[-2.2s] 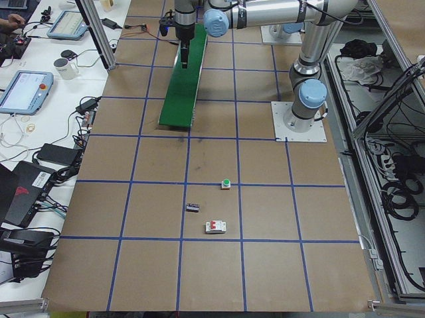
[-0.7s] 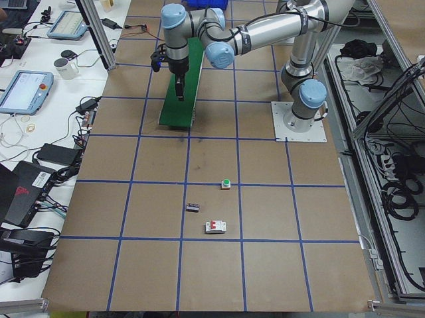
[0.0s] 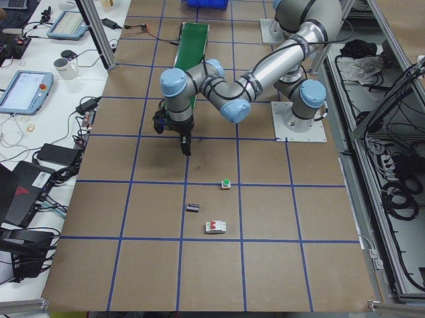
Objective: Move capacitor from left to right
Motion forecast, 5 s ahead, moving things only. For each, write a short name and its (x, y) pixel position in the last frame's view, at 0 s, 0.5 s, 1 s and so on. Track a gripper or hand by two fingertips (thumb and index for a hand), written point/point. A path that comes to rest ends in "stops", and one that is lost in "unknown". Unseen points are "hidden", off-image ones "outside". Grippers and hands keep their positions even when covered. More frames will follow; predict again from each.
dark cylindrical capacitor: (193, 207) (193, 207) (193, 207) (193, 207) (193, 207) (193, 207) (193, 207) (193, 207) (193, 207) (194, 205) (192, 195)
human hand: (3, 12)/(5, 16) (22, 12)/(29, 11) (27, 12)/(34, 11) (32, 12)/(39, 11) (37, 12)/(44, 11) (39, 12)/(46, 12) (41, 13)/(48, 13) (42, 13)/(49, 13) outside outside outside
robot's left gripper: (189, 156)/(189, 138) (191, 194)/(191, 175) (197, 206)/(196, 187) (189, 214)/(191, 195) (187, 214)/(192, 196) (186, 213)/(191, 195) (187, 213)/(191, 195) (187, 213)/(191, 196) (188, 212)/(191, 198) (189, 209)/(190, 202) (192, 202)/(193, 195)

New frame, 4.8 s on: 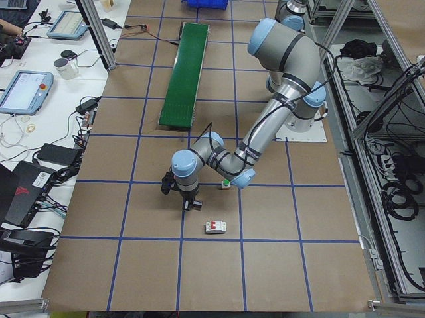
dark cylindrical capacitor: (195, 205) (187, 178) (179, 152) (175, 139) (174, 130) (173, 123) (173, 117) (173, 113) (173, 109) (173, 107) (173, 104)
robot's left gripper: (191, 207)/(193, 200) (184, 183)/(185, 176) (174, 154)/(175, 147) (171, 140)/(172, 134) (170, 133)/(171, 128) (170, 125)/(171, 120) (170, 119)/(170, 114) (170, 112)/(171, 107) (170, 111)/(172, 106) (171, 108)/(172, 103) (166, 105)/(168, 99)

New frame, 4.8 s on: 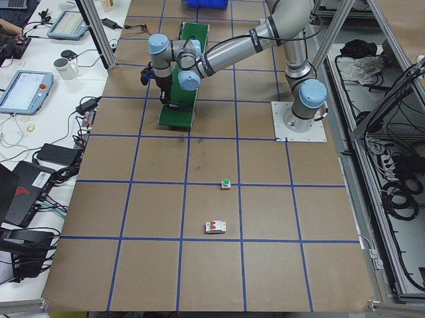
dark cylindrical capacitor: (173, 106) (174, 101) (176, 93) (177, 87) (179, 81) (180, 75) (181, 70) (182, 65) (183, 61) (184, 56) (185, 51)
robot's left gripper: (168, 107)/(169, 101) (166, 100)/(168, 90) (175, 88)/(177, 76) (193, 61)/(193, 49) (196, 55)/(196, 42) (199, 53)/(199, 39) (198, 55)/(197, 42) (196, 56)/(196, 42) (196, 56)/(195, 43) (194, 56)/(194, 42) (193, 54)/(193, 41)
robot's right gripper: outside outside outside outside (202, 9)/outside (199, 22)/(200, 17) (193, 28)/(194, 23) (193, 29)/(193, 24) (193, 30)/(193, 25) (193, 31)/(193, 26) (192, 33)/(193, 28)

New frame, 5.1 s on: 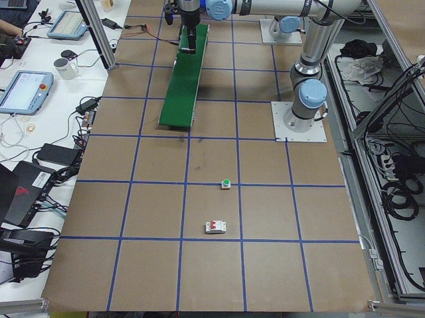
dark cylindrical capacitor: (185, 50) (187, 46) (188, 41) hidden hidden hidden hidden hidden hidden hidden hidden
robot's right gripper: (192, 33)/(193, 28) (191, 35)/(193, 30) (191, 39)/(193, 34) (192, 41)/(194, 35) (190, 30)/(191, 27) (193, 3)/(192, 0) outside outside outside outside outside

